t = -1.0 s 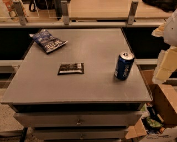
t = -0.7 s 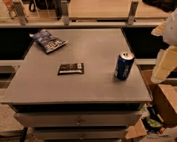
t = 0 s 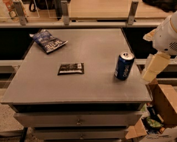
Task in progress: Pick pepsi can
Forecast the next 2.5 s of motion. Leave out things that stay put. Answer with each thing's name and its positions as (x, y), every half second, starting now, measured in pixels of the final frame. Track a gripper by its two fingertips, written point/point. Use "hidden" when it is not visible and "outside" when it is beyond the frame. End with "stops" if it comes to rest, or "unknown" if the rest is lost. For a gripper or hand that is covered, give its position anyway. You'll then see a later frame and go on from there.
blue Pepsi can: (124, 66) (124, 66) (123, 66) (122, 66) (120, 69) (120, 67)
robot gripper: (144, 82)/(144, 38) (136, 83)/(135, 43) (127, 80)/(127, 51) (121, 76)/(122, 57) (119, 74)/(120, 59) (119, 72)/(121, 57)

